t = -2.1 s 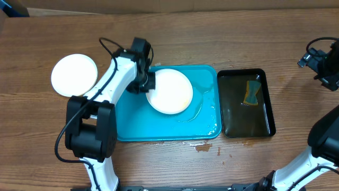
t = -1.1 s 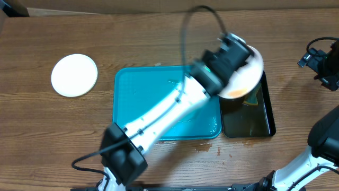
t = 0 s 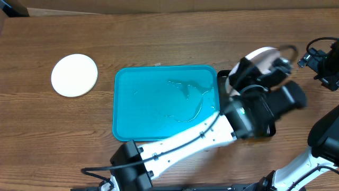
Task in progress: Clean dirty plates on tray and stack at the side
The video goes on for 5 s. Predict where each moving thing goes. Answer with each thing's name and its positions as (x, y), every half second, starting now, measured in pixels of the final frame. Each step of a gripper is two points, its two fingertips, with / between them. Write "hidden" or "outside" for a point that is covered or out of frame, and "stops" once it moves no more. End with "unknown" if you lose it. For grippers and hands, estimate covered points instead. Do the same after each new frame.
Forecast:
white plate: (253, 73) (187, 60) (115, 46) (99, 57) (84, 68) (74, 75) stops
robot's left gripper: (239, 60)/(239, 60) (184, 48)/(184, 48) (75, 61)/(76, 61) (46, 85)/(46, 85) (50, 90)/(64, 76) (83, 71)/(97, 61) (101, 69)/(118, 60) stops
robot's right gripper: (300, 67)/(323, 84) (300, 67)/(323, 84) (300, 67)/(323, 84) (300, 67)/(323, 84) (300, 67)/(323, 84) (300, 67)/(323, 84) (300, 67)/(323, 84) (300, 67)/(323, 84) (300, 65)/(323, 82) (266, 45)/(299, 52) (309, 76)/outside

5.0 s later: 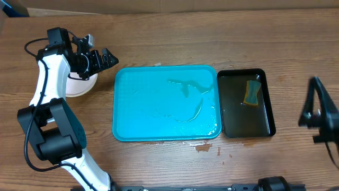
robot's left gripper: (100, 69)/(117, 61) (100, 70)/(117, 61) (100, 70)/(117, 61) (100, 70)/(117, 61) (100, 70)/(117, 61) (100, 70)/(117, 61) (100, 70)/(117, 61) (100, 70)/(117, 61) (98, 65)/(119, 58) (83, 48)/(119, 51) (85, 102)/(120, 106)
robot's right gripper: (309, 76)/outside (289, 95)/(333, 92) (264, 98)/(297, 96) (254, 105)/(283, 103) (254, 107)/(281, 107) (248, 109)/(277, 105) stops

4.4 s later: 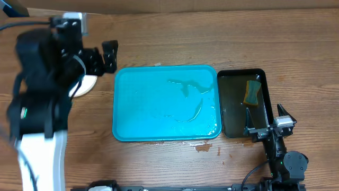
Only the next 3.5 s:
robot's left gripper: (84, 44)/(117, 45) (84, 95)/(120, 99) (81, 97)/(118, 103) (83, 102)/(118, 106) (98, 106)/(126, 108) (101, 112)/(128, 113) stops

